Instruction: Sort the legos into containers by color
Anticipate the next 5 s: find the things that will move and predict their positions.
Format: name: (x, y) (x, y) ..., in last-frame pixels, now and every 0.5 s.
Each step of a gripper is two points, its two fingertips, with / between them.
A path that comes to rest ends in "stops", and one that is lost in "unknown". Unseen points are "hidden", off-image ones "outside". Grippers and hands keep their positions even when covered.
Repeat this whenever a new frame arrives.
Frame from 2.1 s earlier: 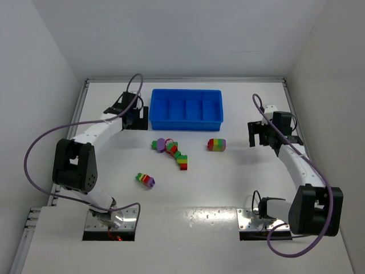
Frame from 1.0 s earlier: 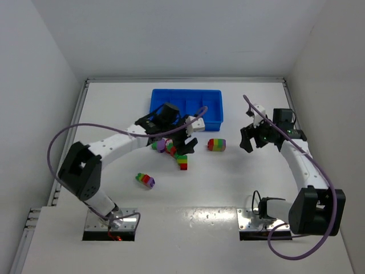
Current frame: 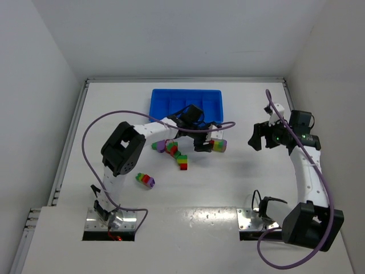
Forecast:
red lego brick: (212, 144) (213, 142) (213, 142) (213, 143) (209, 148) (202, 142) (206, 140) (203, 142) (191, 147) (180, 153) (180, 104)
long lime lego brick: (216, 145) (217, 144) (217, 145) (218, 146) (214, 149) (207, 142) (211, 139) (212, 140) (213, 142) stops
small green lego brick: (221, 143) (221, 143) (221, 144) (222, 145) (218, 148) (211, 140) (215, 136) (216, 137) (217, 138) stops
small lime lego brick: (220, 149) (219, 150) (219, 150) (220, 150) (216, 154) (211, 146) (216, 143) (217, 144) (218, 146) stops
rounded purple lego brick: (225, 146) (224, 148) (224, 148) (224, 148) (221, 152) (215, 143) (220, 138) (221, 139) (222, 140) stops
robot's left gripper: (214, 139)/(211, 152) (216, 135)/(214, 148) (218, 130)/(215, 145) (216, 137)/(213, 146) (210, 146)/(208, 152) (203, 138)/(203, 144) (206, 137)/(206, 141) (207, 138)/(207, 142) (191, 145)/(191, 149) (179, 151)/(180, 155) (178, 101)/(181, 106)
robot's right gripper: (248, 142)/(264, 137) (249, 142)/(264, 137) (248, 142)/(263, 137) (248, 142)/(263, 137) (247, 141)/(262, 136) (235, 151)/(244, 142) (224, 145)/(228, 135) (219, 140)/(219, 137) (221, 141)/(222, 138) (222, 143)/(223, 141) (222, 144)/(223, 141)

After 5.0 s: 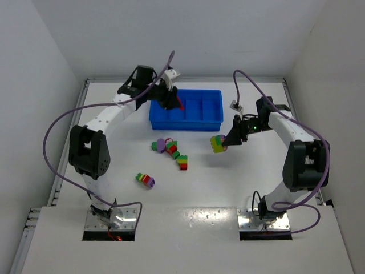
red lego brick: (180, 103) hidden hidden (159, 108) hidden hidden hidden hidden hidden hidden hidden
long lime lego brick: (215, 144) (216, 141) (213, 135) (211, 130) (207, 128) (204, 128) (201, 131) (197, 138) hidden hidden hidden
small green lego brick: (218, 139) (218, 136) (217, 131) (216, 125) (212, 123) (208, 124) (209, 122) (216, 117) (220, 116) stops
small lime lego brick: (220, 147) (220, 144) (218, 139) (216, 133) (213, 131) (209, 132) (210, 131) (218, 126) (222, 124) (225, 124) (222, 125)
rounded purple lego brick: (223, 142) (224, 138) (222, 134) (221, 129) (217, 127) (213, 127) (214, 125) (222, 120) (226, 119) stops
robot's left gripper: (178, 101)/(181, 106) (161, 101)/(166, 104) (158, 93)/(167, 97) (173, 104)/(180, 108) (193, 122)/(194, 128) (201, 125)/(200, 131) (202, 128)/(202, 131) (194, 139)/(194, 141) (181, 87)/(186, 90) (176, 100)/(182, 103) (172, 99)/(184, 104)
robot's right gripper: (222, 144)/(223, 141) (223, 140)/(224, 137) (223, 137)/(224, 135) (220, 130)/(221, 128) (215, 127)/(216, 126) (212, 128)/(212, 126) (210, 127)/(210, 125) (224, 118)/(224, 117) (225, 119)/(226, 117) (228, 118)/(229, 117) (228, 118)/(229, 117)

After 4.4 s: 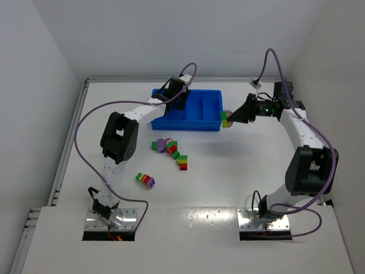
small green lego brick: (224, 115) (221, 116) (219, 117) (216, 118) (215, 118) (214, 118) (207, 128) (206, 91) hidden (196, 108) (196, 108)
small lime lego brick: (225, 123) (223, 124) (220, 126) (217, 127) (216, 127) (215, 126) (228, 115) (227, 115) (230, 116) (230, 115) (227, 114)
rounded purple lego brick: (229, 118) (227, 119) (224, 120) (221, 121) (220, 121) (220, 121) (232, 110) (231, 110) (234, 111) (234, 110) (232, 109)
robot's left gripper: (177, 101)/(182, 104) (172, 99)/(184, 104) (194, 98)/(199, 103) (209, 115)/(210, 120) (214, 116)/(213, 121) (214, 117)/(214, 119) (207, 126)/(207, 128) (203, 89)/(208, 92) (194, 103)/(199, 105) (192, 99)/(204, 105) (205, 100)/(209, 104)
robot's right gripper: (228, 118)/(229, 117) (228, 118)/(229, 117) (226, 119)/(227, 117) (220, 121)/(220, 119) (218, 121)/(218, 120) (218, 121)/(218, 119) (230, 111)/(230, 109) (230, 110)/(231, 109) (233, 111)/(234, 110) (233, 109)/(234, 108) (231, 107)/(232, 107)

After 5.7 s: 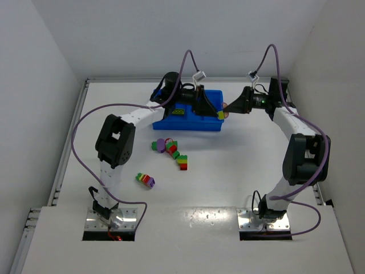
small lime lego brick: (221, 115) (219, 116) (211, 128) (193, 114) (179, 104) (176, 102) (173, 100) hidden (183, 103) stops
rounded purple lego brick: (225, 110) (222, 111) (225, 100) (216, 92) (211, 99) (210, 103) stops
robot's left gripper: (217, 111)/(218, 115) (220, 113)/(221, 116) (214, 124)/(215, 126) (191, 106)/(193, 109) (178, 99)/(181, 102) (174, 98)/(178, 100) (173, 94)/(177, 97) (177, 95)/(184, 98) (168, 90)/(178, 93) (129, 88)/(142, 90) (123, 99)/(136, 100)
robot's right gripper: (224, 109)/(224, 109) (221, 110)/(221, 110) (223, 101)/(223, 101) (212, 92)/(216, 91) (210, 100)/(215, 99) (205, 101)/(215, 97) (211, 90)/(224, 85) (221, 105)/(233, 99) (206, 133)/(212, 120) (188, 164)/(188, 149) (187, 169)/(187, 152)

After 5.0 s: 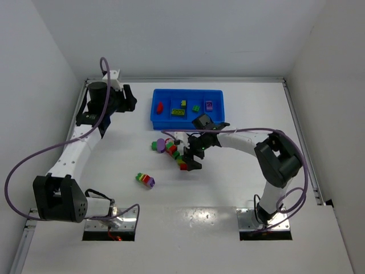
green, lime and red lego stack: (182, 163) (182, 163) (182, 162) (186, 146) (186, 142) hidden hidden hidden hidden hidden hidden
robot's left gripper: (123, 99)/(136, 100) (121, 103)/(133, 103) (122, 107)/(134, 107) (154, 120)/(160, 121) (177, 119)/(181, 121) (179, 130)/(181, 132) (180, 132)/(182, 135) (181, 133)/(183, 136) stops
robot's right gripper: (188, 170)/(187, 153) (184, 171)/(184, 153) (182, 168)/(182, 157) (186, 147)/(187, 132) (188, 147)/(186, 133) (188, 145)/(187, 131) (188, 144)/(186, 129) (186, 146)/(184, 131) (184, 146)/(182, 132) (184, 146)/(182, 131) (183, 143)/(182, 128)

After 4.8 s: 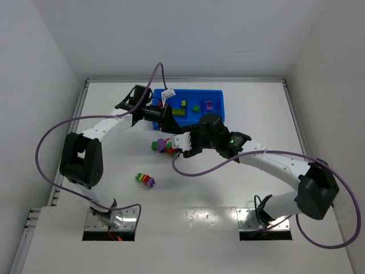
green, lime and red lego stack: hidden hidden hidden hidden hidden hidden (178, 130) (179, 117) stops
robot's left gripper: (183, 132)/(184, 134) (184, 133)/(185, 135) (185, 134)/(186, 136) (186, 131)/(187, 133) (185, 129)/(185, 130) (182, 129)/(183, 131) (177, 128)/(177, 130) (177, 110)/(178, 113) (177, 111)/(178, 113) (178, 116)/(178, 118) (179, 114)/(179, 116)
robot's right gripper: (184, 145)/(183, 130) (184, 142)/(183, 128) (183, 141)/(182, 127) (183, 141)/(182, 126) (183, 141)/(182, 126) (183, 144)/(185, 122) (194, 137)/(205, 120) (184, 130)/(188, 124) (184, 128)/(184, 120) (183, 127)/(184, 119) (180, 128)/(180, 121)

